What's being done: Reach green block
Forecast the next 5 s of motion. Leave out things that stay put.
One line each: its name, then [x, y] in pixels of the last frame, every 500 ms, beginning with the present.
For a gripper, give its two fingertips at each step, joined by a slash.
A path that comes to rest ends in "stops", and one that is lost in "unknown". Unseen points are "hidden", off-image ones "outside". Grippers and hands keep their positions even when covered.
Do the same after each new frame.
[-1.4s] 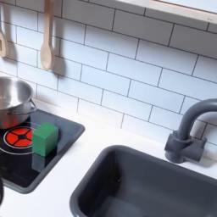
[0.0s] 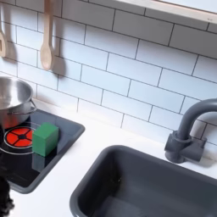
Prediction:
black robot gripper: [0, 215]/[0, 215] [0, 192]/[0, 202] [0, 168]/[0, 183] [0, 150]/[2, 164] [0, 138]/[4, 152] [0, 128]/[13, 140] [0, 121]/[29, 134] [7, 121]/[36, 133] [18, 121]/[47, 133] [26, 121]/[56, 133] [28, 125]/[58, 137]

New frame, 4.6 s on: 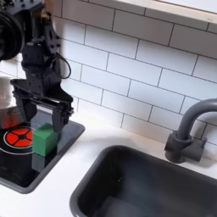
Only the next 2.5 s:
black robot gripper: [28, 121]/[58, 133] [28, 127]/[58, 138] [28, 132]/[57, 144] [28, 138]/[57, 150] [28, 142]/[56, 154] [27, 143]/[55, 156]

